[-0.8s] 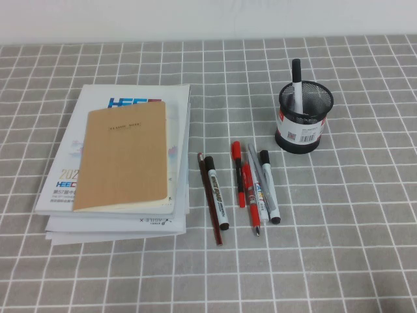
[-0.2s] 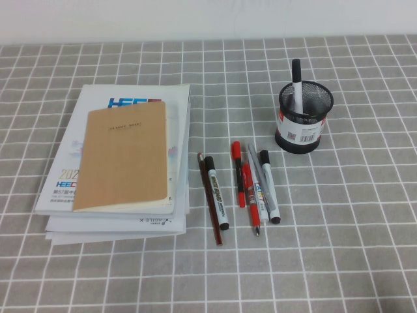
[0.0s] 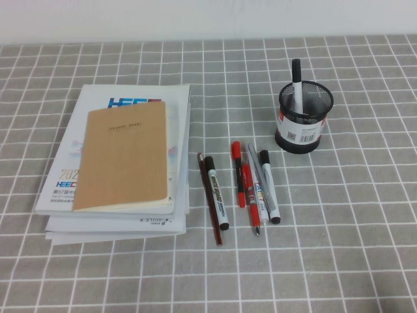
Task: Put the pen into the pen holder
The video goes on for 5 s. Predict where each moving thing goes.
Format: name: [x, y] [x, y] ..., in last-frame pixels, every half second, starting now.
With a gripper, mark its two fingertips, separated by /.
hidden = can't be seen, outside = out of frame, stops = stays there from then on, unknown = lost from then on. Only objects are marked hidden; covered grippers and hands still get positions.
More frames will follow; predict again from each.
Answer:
slim grey pen: [259, 176] [259, 176] [259, 176] [259, 176] [259, 176] [259, 176] [259, 176] [261, 177] [262, 156] [260, 127] [257, 80]
white marker with black cap: [270, 187] [270, 187] [270, 187] [270, 187] [270, 187] [270, 187] [270, 187] [270, 187] [277, 187] [284, 186] [285, 186]
robot's right gripper: outside outside outside outside [346, 185]/[346, 185] [299, 175]/[299, 175] [249, 185]/[264, 180] [259, 183]/[270, 178] [258, 186]/[267, 183] [261, 140]/[264, 139] [259, 78]/[262, 77]

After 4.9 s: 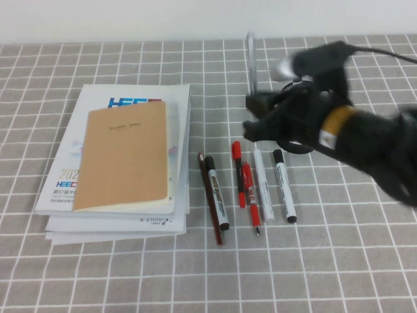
slim grey pen: [252, 78] [274, 88] [296, 98] [300, 101] stops
robot's right gripper: [252, 98]/[255, 98] [318, 61]/[322, 61] [308, 67]/[324, 66] [329, 47]/[331, 47] [408, 89]/[408, 89] outside outside outside outside outside outside

